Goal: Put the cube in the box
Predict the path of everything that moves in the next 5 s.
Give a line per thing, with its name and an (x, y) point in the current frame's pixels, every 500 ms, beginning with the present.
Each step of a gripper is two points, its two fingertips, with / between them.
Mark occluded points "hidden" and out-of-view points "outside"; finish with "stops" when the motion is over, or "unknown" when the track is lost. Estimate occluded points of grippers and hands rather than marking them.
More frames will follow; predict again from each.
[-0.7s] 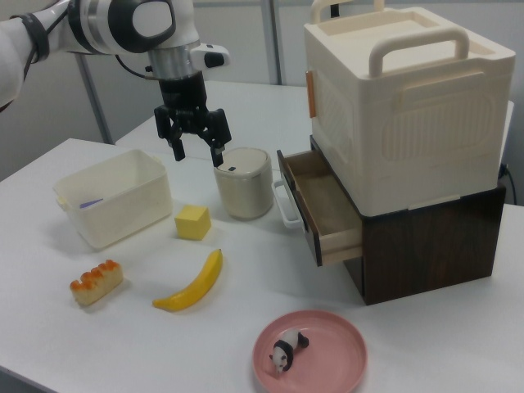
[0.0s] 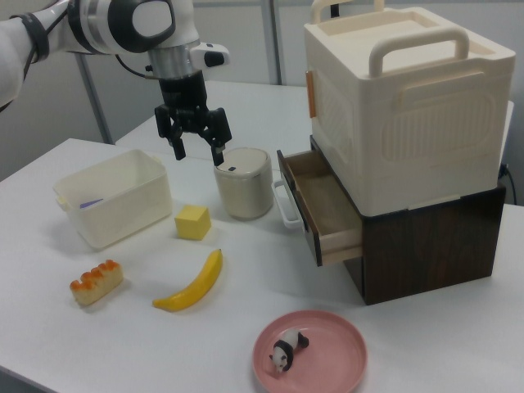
yellow cube: (192, 223) (192, 223) (192, 223) (193, 222) (194, 220) (195, 220) (197, 218) (193, 203) (162, 167) (115, 163) hidden
gripper: (219, 164)/(184, 159) (222, 167)/(188, 163) (200, 185)/(167, 182) (198, 216)/(166, 213) (204, 224)/(177, 223) (212, 214)/(179, 216) (215, 217)/(187, 220) (206, 201)/(186, 203) (172, 162)/(152, 161) (122, 159)/(103, 157) (121, 160)/(90, 156)

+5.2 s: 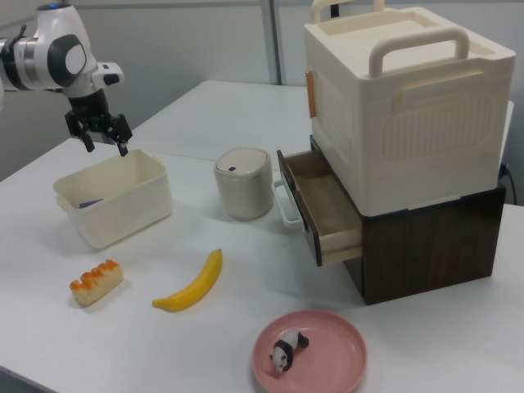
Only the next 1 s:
gripper: (124, 156)/(93, 152) (166, 140)/(136, 136) (210, 153)/(182, 146)

